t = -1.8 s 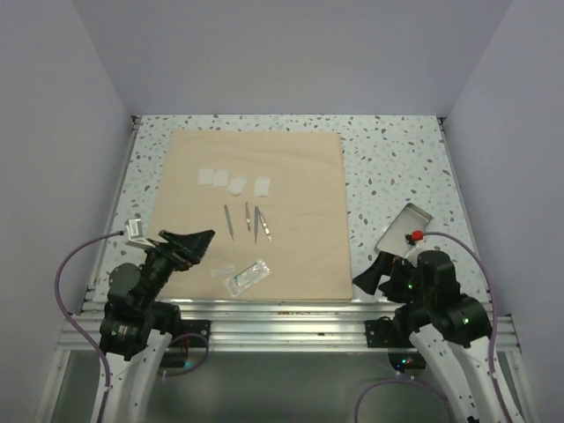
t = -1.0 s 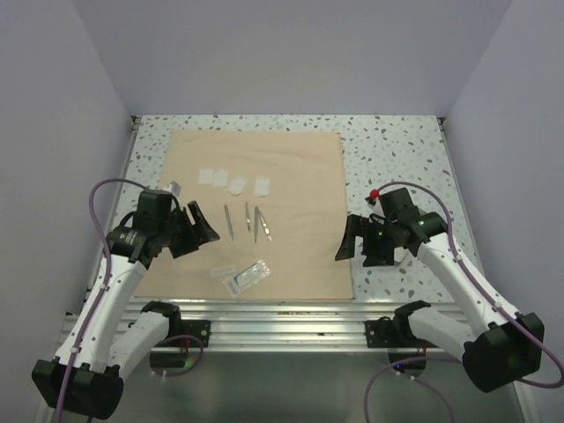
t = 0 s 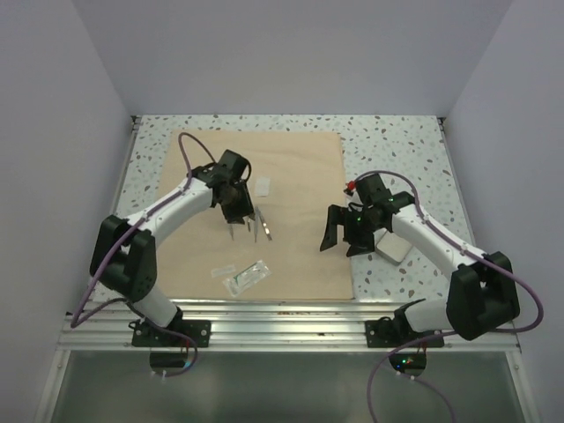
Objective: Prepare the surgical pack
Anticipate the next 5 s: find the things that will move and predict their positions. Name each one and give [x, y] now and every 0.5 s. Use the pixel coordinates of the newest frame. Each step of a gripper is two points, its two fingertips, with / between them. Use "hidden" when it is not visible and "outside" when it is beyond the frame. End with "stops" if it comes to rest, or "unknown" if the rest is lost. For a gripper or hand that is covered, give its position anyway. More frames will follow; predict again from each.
shiny steel forceps: [265, 226] [265, 226] [267, 226] [279, 231] [290, 235] [297, 238] [318, 230] [345, 228] [373, 230] [394, 231] [393, 232]
robot's left gripper: [244, 222]/[253, 218] [259, 217]/[266, 213] [262, 217]/[265, 216] [276, 215]/[276, 215] [292, 221]/[292, 221] [298, 224]/[298, 224] [278, 215]/[298, 204] [247, 208]/[267, 200] [240, 210]/[258, 204] [239, 212]/[257, 206] [237, 213]/[255, 207]
robot's right gripper: [321, 249]/[346, 254] [322, 247]/[347, 252] [324, 250]/[349, 255] [311, 241]/[332, 242] [296, 235]/[310, 236] [295, 234]/[299, 235] [303, 232]/[303, 232] [404, 227]/[404, 227] [399, 243]/[399, 244] [390, 239]/[390, 239] [386, 235]/[390, 239]

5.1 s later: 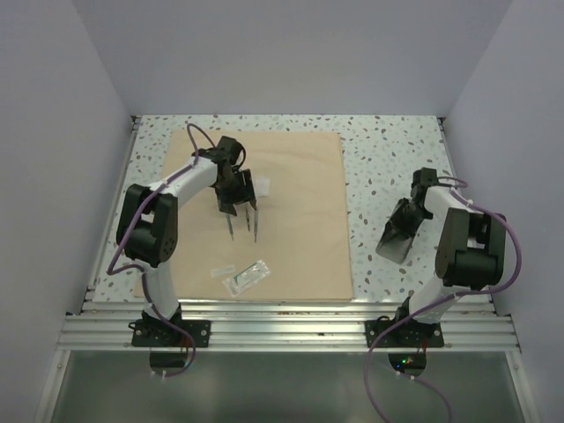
short steel scalpel handle: [248, 217] [248, 217] [248, 217] [251, 218] [263, 226] [275, 226] [318, 221] [396, 232] [397, 239] [394, 239] [392, 237]
robot's left gripper: [237, 214]/[255, 208] [238, 215]/[254, 210] [243, 213]/[248, 212] [251, 210]/[251, 210] [263, 219]/[263, 219] [267, 219]/[267, 219] [239, 212]/[260, 201] [231, 214]/[252, 204] [231, 217]/[251, 207] stops
robot's right gripper: [384, 235]/[390, 239] [394, 222]/[406, 229] [385, 217]/[398, 222] [306, 222]/[324, 223] [269, 228]/[280, 227] [265, 231]/[266, 231] [310, 229]/[310, 229] [401, 237]/[401, 237] [396, 247]/[397, 247] [391, 246]/[391, 247] [386, 243]/[389, 245]

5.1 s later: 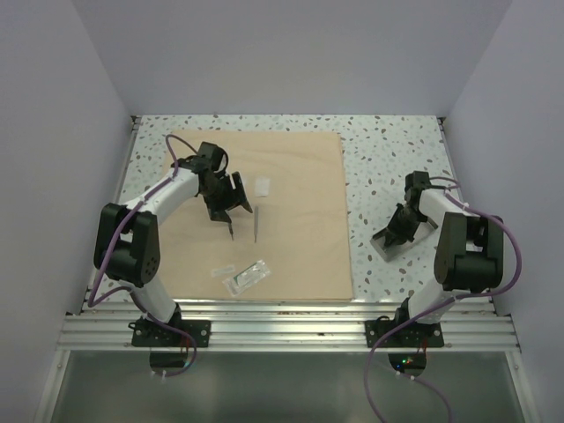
slim steel tweezers: [229, 222] [229, 222] [229, 222] [229, 222] [229, 222] [229, 222] [229, 222] [228, 222] [228, 221] [256, 233] [272, 242]
robot's left gripper: [232, 220]/[251, 211] [231, 222]/[250, 213] [232, 222]/[250, 213] [232, 222]/[250, 213] [232, 224]/[250, 215] [222, 214]/[240, 208] [224, 222]/[236, 218] [226, 225]/[232, 223] [228, 223]/[228, 223] [258, 225]/[258, 225] [273, 241]/[273, 241]
robot's right gripper: [386, 243]/[388, 245] [388, 243]/[389, 244] [389, 239]/[390, 240] [385, 236]/[387, 238] [384, 236]/[388, 241] [385, 220]/[393, 224] [373, 234]/[382, 237] [371, 235]/[380, 238] [347, 233]/[360, 236] [299, 221]/[314, 228] [273, 223]/[287, 229]

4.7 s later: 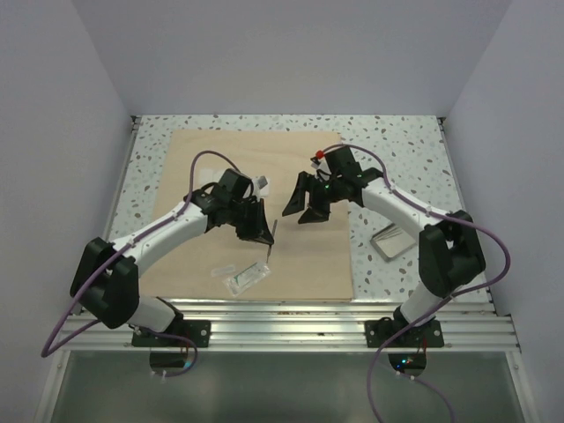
slim steel tweezers: [271, 241] [272, 242] [302, 231] [402, 235] [407, 237] [401, 240] stops
robot's left gripper: [272, 241]/[272, 241] [274, 241]/[274, 241] [263, 230]/[279, 230] [245, 223]/[262, 221] [242, 223]/[258, 221] [245, 225]/[260, 224] [247, 223]/[263, 221] [243, 218]/[258, 218] [248, 218]/[259, 219] [253, 219]/[257, 219] [256, 210]/[256, 210]
robot's right gripper: [283, 215]/[298, 222] [271, 230]/[282, 234] [297, 223]/[297, 223] [413, 229]/[413, 229] [408, 234]/[408, 234] [405, 235]/[406, 237] [403, 234]/[406, 239] [366, 208]/[381, 214] [364, 227]/[378, 230] [356, 227]/[372, 230] [322, 224]/[339, 229]

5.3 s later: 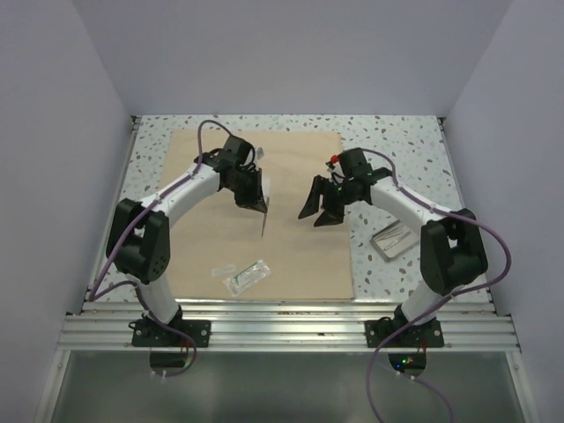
pointed steel tweezers: [265, 217] [271, 221] [276, 224] [287, 226] [349, 219] [412, 235] [405, 239] [402, 241] stops
robot's left gripper: [266, 210]/[266, 210] [280, 217]/[280, 217] [281, 217]/[281, 217] [281, 217]/[281, 217] [245, 216]/[261, 214] [231, 225]/[249, 222] [228, 224]/[246, 222] [228, 224]/[246, 222] [227, 226]/[245, 223] [227, 228]/[245, 225] [227, 205]/[246, 202]
robot's right gripper: [300, 217]/[314, 224] [284, 202]/[296, 210] [279, 207]/[288, 212] [280, 211]/[282, 213] [356, 205]/[358, 207] [418, 228]/[420, 230] [410, 233]/[412, 236] [407, 237]/[409, 239] [411, 235]/[413, 237] [409, 235]/[414, 239] [395, 210]/[403, 215]

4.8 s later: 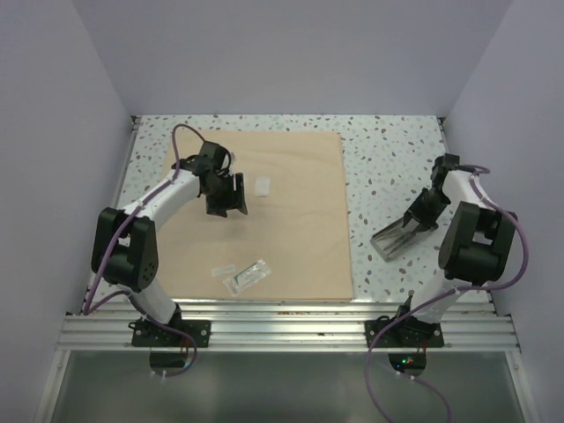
white gauze pad: [237, 185] [237, 185] [237, 185] [237, 185] [238, 186] [239, 186] [244, 184] [250, 182] [254, 185] [257, 186] [259, 186]
robot's left gripper: [227, 215]/[246, 212] [231, 186]/[247, 184] [234, 177]/[247, 179] [234, 181]/[246, 183] [236, 182]/[246, 184] [240, 184]/[246, 186] [242, 183]/[242, 183] [253, 177]/[253, 177] [259, 184]/[259, 184] [263, 186]/[263, 186] [266, 184]/[266, 184]
robot's right gripper: [404, 227]/[411, 232] [370, 201]/[380, 205] [359, 221]/[369, 225] stops

